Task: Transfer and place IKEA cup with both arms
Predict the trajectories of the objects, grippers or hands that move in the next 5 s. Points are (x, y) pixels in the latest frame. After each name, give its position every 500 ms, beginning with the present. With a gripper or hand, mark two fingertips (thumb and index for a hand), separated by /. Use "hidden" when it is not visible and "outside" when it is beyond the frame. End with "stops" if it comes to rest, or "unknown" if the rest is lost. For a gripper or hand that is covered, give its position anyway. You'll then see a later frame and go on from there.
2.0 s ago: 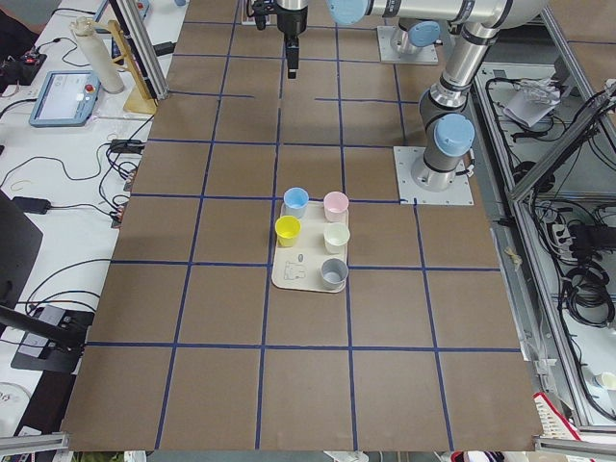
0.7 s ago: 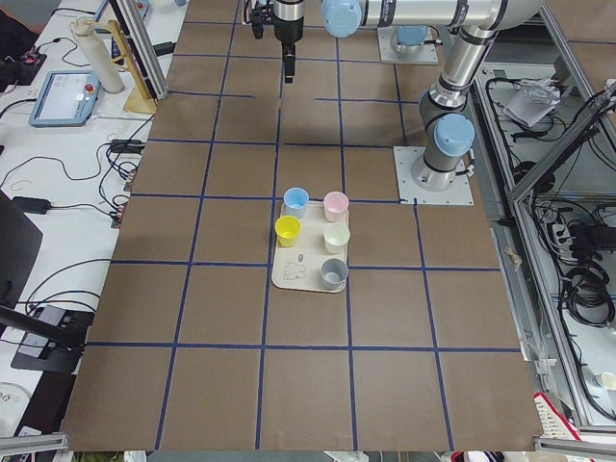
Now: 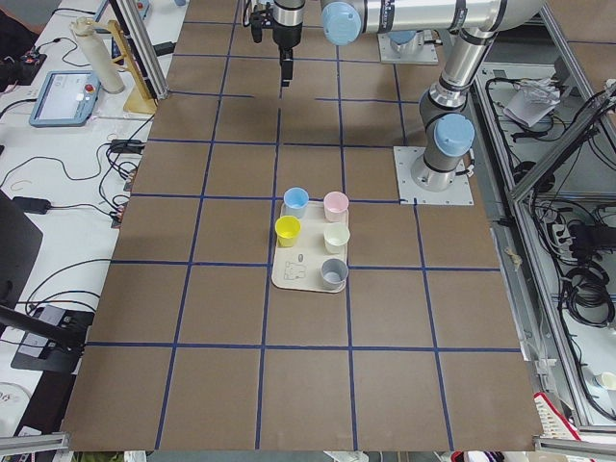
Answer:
robot's left gripper: (285, 86)/(283, 65) (285, 87)/(282, 67) (285, 86)/(282, 66) (284, 87)/(281, 67) (283, 87)/(281, 66) (283, 86)/(281, 66) (283, 85)/(281, 64) (284, 84)/(281, 64) (284, 82)/(281, 61) (286, 77)/(282, 51) (294, 69)/(291, 40)

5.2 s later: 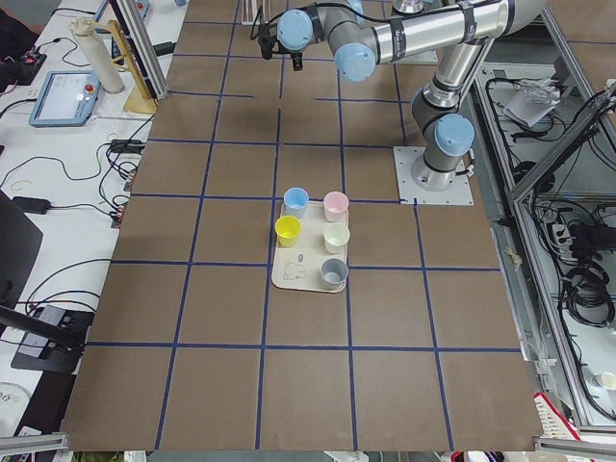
robot's left gripper: (297, 60)/(293, 29) (299, 42)/(293, 12) (300, 32)/(294, 2) (297, 26)/outside (295, 25)/outside (301, 20)/outside (301, 18)/outside (299, 18)/outside (298, 9)/outside (295, 4)/(294, 2) (294, 4)/(294, 3)

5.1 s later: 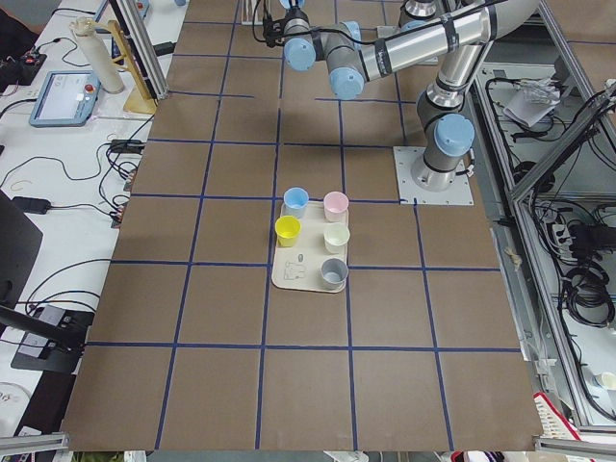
light blue cup: (292, 2) (292, 28) hidden (285, 131) (292, 189) (299, 244) hidden hidden hidden hidden hidden
robot's left gripper: (294, 6)/(294, 5) (293, 48)/(293, 46) (289, 96)/(288, 94) (284, 139)/(284, 138) (298, 200)/(299, 198) (291, 249)/(291, 248) (278, 267)/(278, 266) (275, 276)/(276, 275) (276, 277)/(277, 275) (276, 278)/(276, 277) (272, 284)/(279, 267)
robot's right gripper: outside outside outside/(307, 4) outside/(304, 8) (297, 3)/(298, 2) (289, 0)/outside outside stops

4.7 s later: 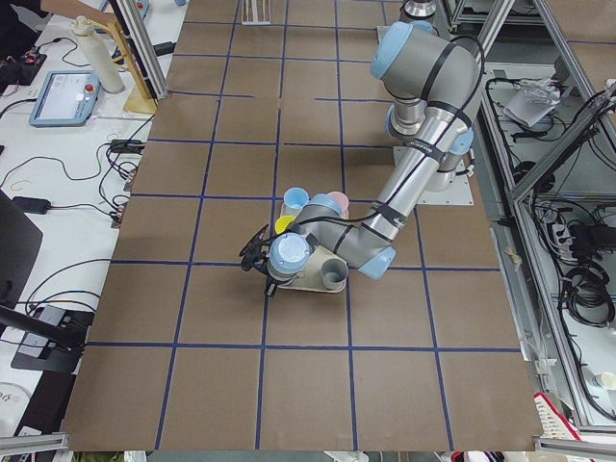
person's hand: (115, 16)/(120, 22) (115, 16)/(120, 22) (115, 16)/(120, 22) (115, 16)/(120, 21) (115, 16)/(120, 22) (104, 20)/(107, 26) (73, 27)/(70, 35) (41, 35)/(34, 44) (28, 35)/(20, 42) outside outside
robot's left gripper: (275, 279)/(277, 276) (270, 283)/(280, 259) (265, 243)/(274, 214) (266, 166)/(269, 140) (281, 96)/(280, 75) (294, 72)/(294, 52) stops

